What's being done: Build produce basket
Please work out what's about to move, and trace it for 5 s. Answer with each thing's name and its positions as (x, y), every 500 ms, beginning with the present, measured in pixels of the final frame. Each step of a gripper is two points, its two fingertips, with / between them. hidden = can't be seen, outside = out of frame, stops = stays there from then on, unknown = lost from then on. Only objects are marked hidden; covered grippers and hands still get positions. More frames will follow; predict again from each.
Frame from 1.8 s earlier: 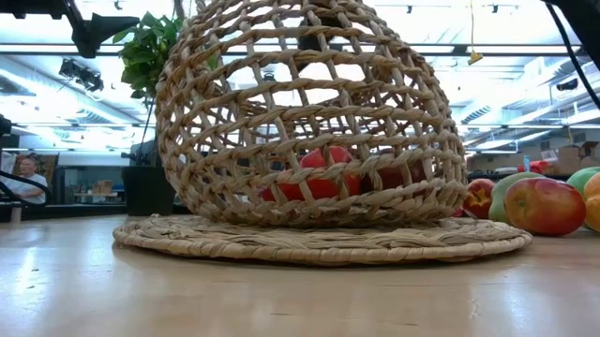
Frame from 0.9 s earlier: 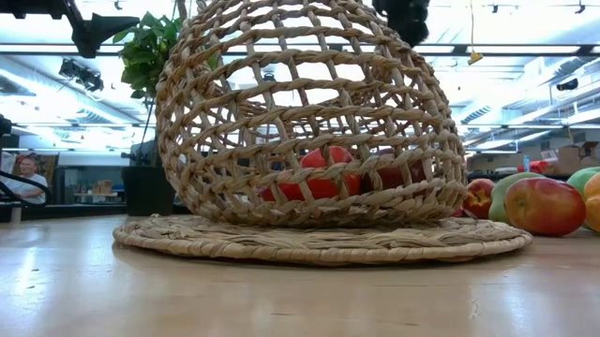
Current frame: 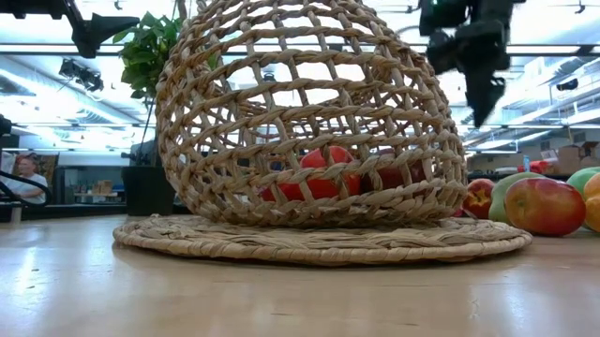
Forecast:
green pear: (520, 199) (520, 199) (520, 199) (520, 199) (520, 199) (522, 198) (530, 198) (535, 198) (555, 198) (559, 198) (562, 198)
red and yellow apple: (545, 207) (545, 207) (545, 207) (545, 207) (545, 207) (545, 207) (541, 207) (546, 207) (550, 208) (555, 208) (557, 208)
robot's right gripper: (473, 108)/(479, 129) (491, 148)/(519, 162) (475, 130)/(515, 150) (494, 171)/(539, 186) (453, 143)/(498, 169) (474, 167)/(525, 190) (485, 169)/(528, 196) (502, 161)/(530, 191) (535, 154)/(545, 190) (568, 166)/(554, 194) (580, 195)/(551, 215)

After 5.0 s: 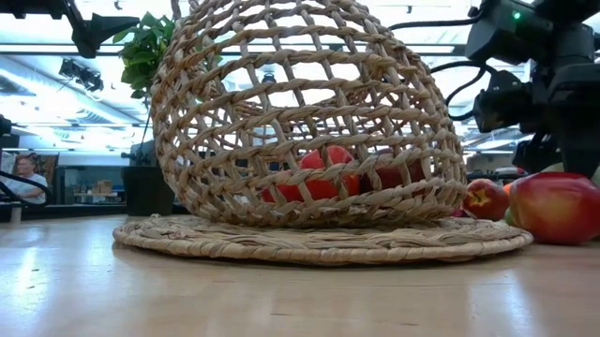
green pear: (562, 198) (562, 183) (545, 151) (539, 78) (506, 3) hidden hidden hidden hidden (281, 9) (269, 40)
robot's right gripper: (580, 195)/(551, 215) (566, 185)/(548, 208) (543, 139)/(536, 169) (568, 44)/(558, 108) outside outside outside outside outside outside (271, 40)/(248, 32)

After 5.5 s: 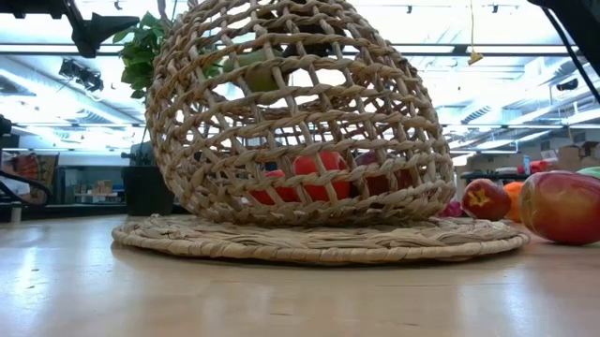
green pear: (257, 71) (284, 131) (292, 157) (285, 169) stops
robot's right gripper: (273, 73)/(248, 67) (312, 133)/(276, 130) (320, 131)/(290, 140) (292, 48)/(278, 59) (341, 31)/(340, 39) (407, 22)/(404, 44) outside/(444, 39) (533, 56)/(484, 92) (597, 40)/(516, 86) (554, 76)/(497, 99) (570, 152)/(519, 169)

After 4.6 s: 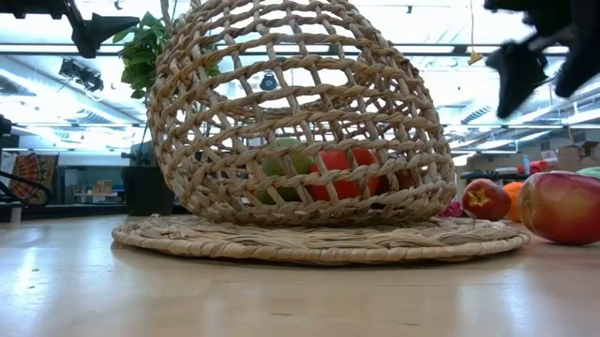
red and yellow apple: (565, 208) (565, 208) (568, 208) (566, 165) (549, 57) hidden hidden hidden hidden hidden hidden
robot's right gripper: (563, 97)/(504, 119) (575, 157)/(523, 175) (586, 165)/(526, 178) outside/(539, 222) outside/(544, 180) outside outside outside outside outside outside

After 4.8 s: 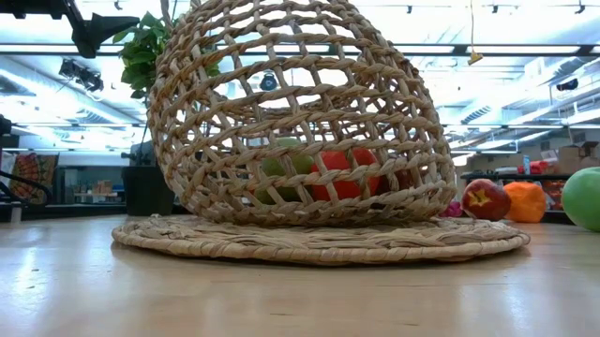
red and yellow apple: hidden hidden hidden (275, 36) (249, 96) (224, 156) (220, 171) (223, 175) (226, 177) stops
robot's right gripper: outside outside outside (256, 60)/(267, 78) (276, 116)/(265, 116) (278, 101)/(266, 109) (294, 44)/(295, 58) (359, 14)/(365, 27) (424, 24)/(423, 38) (458, 106)/(452, 114) (494, 156)/(472, 156)

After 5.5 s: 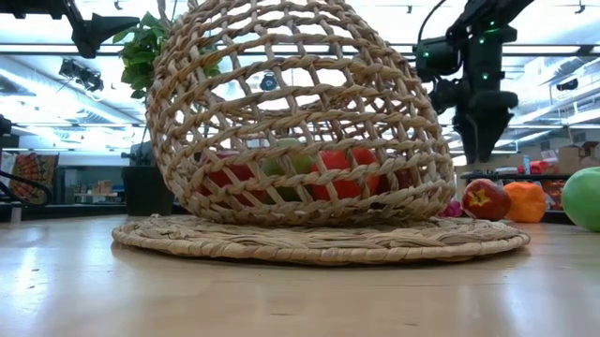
dark red pomegranate: (486, 200) (486, 200) (486, 200) (485, 200) (481, 201) (471, 201) (461, 184) (450, 140) (439, 96) (432, 70) hidden
robot's right gripper: (483, 161)/(471, 164) (495, 157)/(505, 159) (508, 175)/(489, 172) (507, 193)/(479, 188) (499, 206)/(471, 200) (489, 208)/(467, 204) (487, 195)/(470, 190) (476, 164)/(474, 152) (449, 130)/(462, 115) (420, 44)/(441, 40) outside

